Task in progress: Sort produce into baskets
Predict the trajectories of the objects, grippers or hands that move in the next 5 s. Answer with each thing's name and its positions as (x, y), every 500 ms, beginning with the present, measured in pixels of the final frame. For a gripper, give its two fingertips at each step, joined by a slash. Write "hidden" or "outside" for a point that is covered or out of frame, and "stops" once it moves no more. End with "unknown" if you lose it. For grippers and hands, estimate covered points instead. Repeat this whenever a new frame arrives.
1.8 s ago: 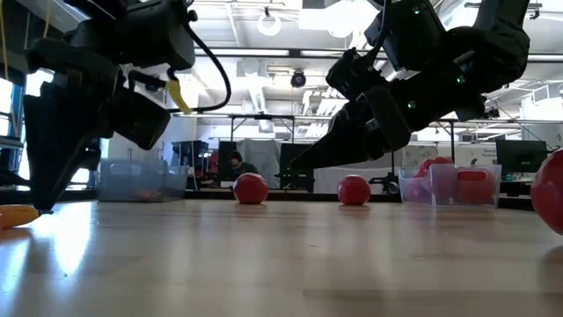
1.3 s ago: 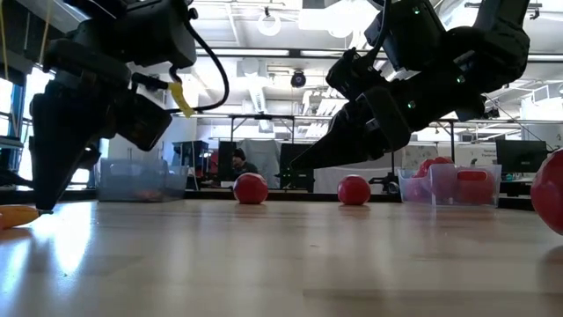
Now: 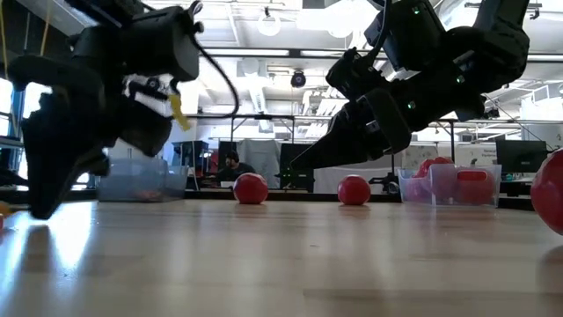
orange chili pepper: (2, 210) (6, 212) (11, 213) (11, 213) (11, 213) (11, 213) (12, 213) (12, 213) (74, 162) (146, 120) (124, 159)
robot's left gripper: (40, 218)/(39, 218) (17, 138)/(17, 138) outside (12, 213)/outside (1, 222)/outside (57, 171)/(57, 171) (34, 194)/(8, 191) (22, 222)/(2, 225) (93, 166)/(92, 166) (157, 120)/(157, 120) (135, 158)/(135, 158)

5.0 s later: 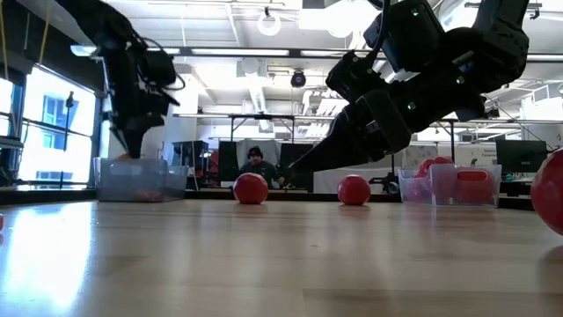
orange chili pepper: (124, 159) (128, 175) (130, 194) stops
orange chili pepper: hidden hidden hidden hidden hidden hidden hidden hidden hidden (84, 131) (112, 129)
robot's left gripper: (135, 158)/(135, 158) (135, 176)/(137, 176) (136, 170)/(142, 171) (139, 133)/(139, 132) (69, 113)/(69, 112) outside outside outside outside (50, 150)/(50, 150) (128, 109)/(128, 109)

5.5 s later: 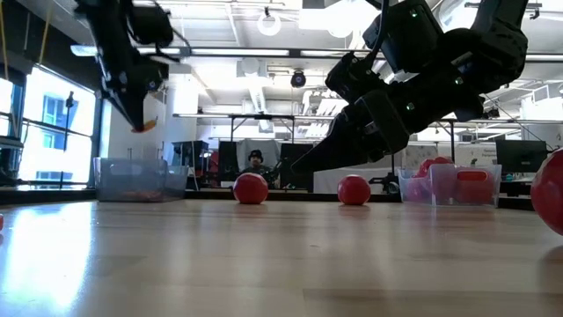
orange chili pepper: (145, 127) (149, 166) (150, 188) (150, 193) stops
robot's left gripper: (139, 130)/(139, 130) (148, 165)/(149, 165) (147, 173)/(149, 174) (158, 164)/(159, 165) (160, 139)/(159, 139) (90, 140)/(86, 140) (76, 141)/(31, 135) (68, 204)/(4, 208) (16, 215)/outside (11, 235)/outside (36, 216)/outside
robot's right gripper: (295, 169)/(295, 169) (296, 170)/(296, 170) (295, 170)/(295, 170) (296, 170)/(296, 170) (296, 170)/(296, 170) (296, 170)/(296, 170) (296, 170)/(296, 170) (295, 170)/(295, 170) (299, 176)/(299, 176) (302, 182)/(302, 182) (304, 185)/(304, 185)

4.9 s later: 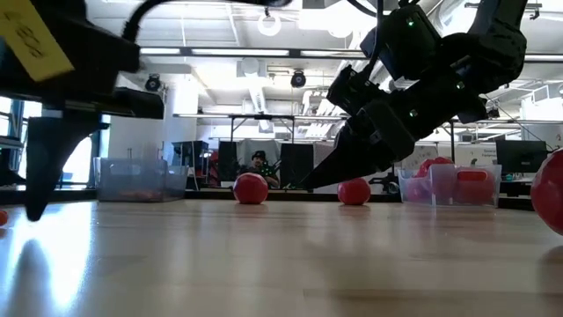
red chili pepper: (2, 217) (2, 217) (2, 217) (2, 217) hidden (70, 180) (132, 139) (154, 148) (159, 172) (159, 188) (159, 191)
robot's left gripper: (30, 220)/outside (55, 207)/(8, 216) (42, 203)/outside (19, 210)/outside (2, 221)/outside (96, 175)/(96, 175) (157, 128)/(157, 128) (161, 139)/(161, 139) (175, 171)/(175, 171) (177, 160)/(181, 161) (192, 129)/(196, 129)
robot's right gripper: (304, 185)/(304, 185) (305, 186)/(305, 186) (305, 187)/(305, 187) (310, 194)/(310, 194) (310, 194)/(310, 194) (310, 194)/(310, 194) (306, 189)/(306, 189) (304, 189)/(304, 189) (304, 190)/(304, 190) (304, 189)/(304, 189) (295, 175)/(301, 172)

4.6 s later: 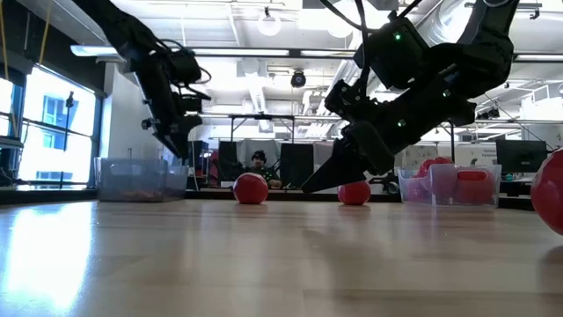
red tomato: (251, 188) (251, 188) (251, 188) (251, 188) (253, 188) (254, 188) (250, 188) (248, 188) (249, 189) (249, 189) (237, 187)
robot's left gripper: (180, 156)/(185, 157) (197, 115)/(201, 115) (203, 79)/(204, 77) (202, 73)/(203, 71) (202, 72)/(203, 70) (202, 72)/(203, 70) (202, 72)/(203, 70) (199, 65)/(199, 63) stops
robot's right gripper: (304, 189)/(304, 189) (287, 165)/(297, 160) (253, 130)/(268, 132) (241, 143)/(259, 145) (242, 182)/(258, 178) (257, 192)/(271, 187) (258, 193)/(270, 189) (248, 173)/(251, 171) (250, 178)/(250, 178) (256, 182)/(256, 182) (266, 194)/(266, 194)

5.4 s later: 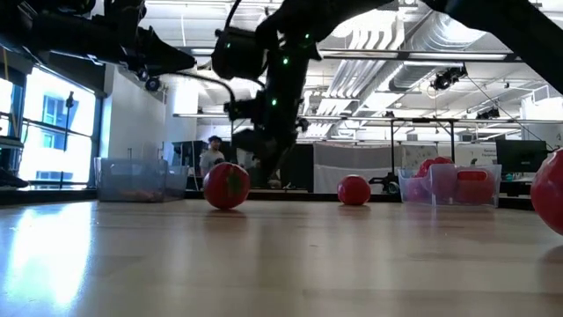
red tomato: (226, 186) (228, 186) (230, 187) (231, 187) (238, 185) (247, 181) (280, 124) hidden hidden hidden hidden
robot's right gripper: (267, 179)/(267, 179) (247, 143)/(247, 143) (228, 139)/(228, 139) (218, 156)/(237, 151) (225, 188)/(241, 180) (233, 187)/(242, 184) (266, 109)/(274, 110) (377, 87)/(377, 84) (555, 21)/(552, 38) outside outside

